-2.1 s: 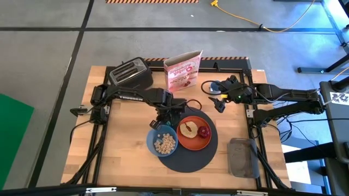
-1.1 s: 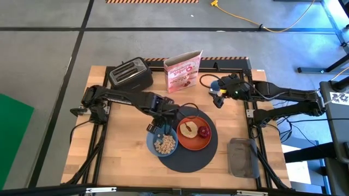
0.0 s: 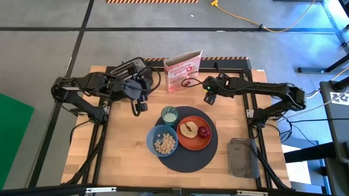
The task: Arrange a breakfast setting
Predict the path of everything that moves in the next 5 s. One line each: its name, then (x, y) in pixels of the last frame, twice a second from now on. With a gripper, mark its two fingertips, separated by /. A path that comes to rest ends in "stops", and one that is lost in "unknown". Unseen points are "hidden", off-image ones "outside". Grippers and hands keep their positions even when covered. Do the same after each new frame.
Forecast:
spoon with lilac handle: hidden hidden hidden hidden hidden (190, 106) (189, 102) (186, 103) (185, 103) (185, 99) (189, 100)
robot's left gripper: (152, 81)/(153, 89) (152, 81)/(153, 89) (151, 79)/(153, 86) (153, 73)/(156, 80) (180, 89)/(181, 97) (188, 101)/(188, 108) (189, 105)/(188, 112) (188, 108)/(188, 110) (189, 108)/(189, 109) (186, 97)/(186, 98) (188, 95)/(188, 96)
robot's right gripper: (209, 91)/(213, 84) (211, 89)/(213, 85) (213, 85)/(214, 84) (217, 76)/(218, 76) (209, 80)/(209, 80) (196, 94)/(196, 94) (194, 93)/(194, 93) (190, 97)/(190, 97) (190, 98)/(191, 94) (189, 101)/(194, 94) (184, 103)/(188, 96)

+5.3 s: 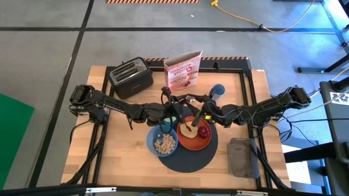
spoon with lilac handle: (191, 100) (198, 98) (201, 97) (216, 118) (218, 131) (216, 136) (215, 139) (210, 137) stops
robot's left gripper: (188, 95)/(188, 96) (189, 99)/(190, 100) (180, 102)/(182, 106) (171, 106)/(172, 109) (169, 107)/(169, 107) (165, 108)/(165, 108) (162, 102)/(162, 102) stops
robot's right gripper: (184, 102)/(188, 96) (185, 100)/(186, 99) (203, 93)/(203, 93) (212, 112)/(212, 112) (214, 126)/(214, 126) (214, 131)/(215, 131) (212, 134)/(212, 134) (210, 133)/(211, 133) (213, 136)/(214, 136) (218, 126)/(218, 126) (215, 126)/(215, 126)

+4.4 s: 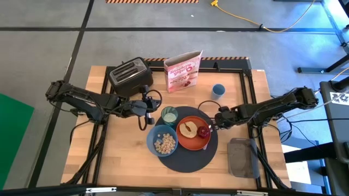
robot's left gripper: (161, 101)/(161, 101) (161, 101)/(161, 101) (161, 101)/(161, 101) (162, 105)/(162, 105) (149, 104)/(149, 104) (138, 101)/(138, 101) (139, 104)/(139, 104) (138, 104)/(138, 104) (137, 104)/(137, 104) (137, 107)/(137, 107) (139, 110)/(139, 110)
robot's right gripper: (219, 127)/(219, 127) (216, 126)/(216, 126) (213, 123)/(213, 123) (208, 109)/(208, 109) (200, 122)/(200, 122) (205, 107)/(205, 107) (209, 109)/(209, 109) (218, 106)/(218, 106) (216, 104)/(216, 104) (217, 108)/(217, 108) (216, 108)/(216, 108)

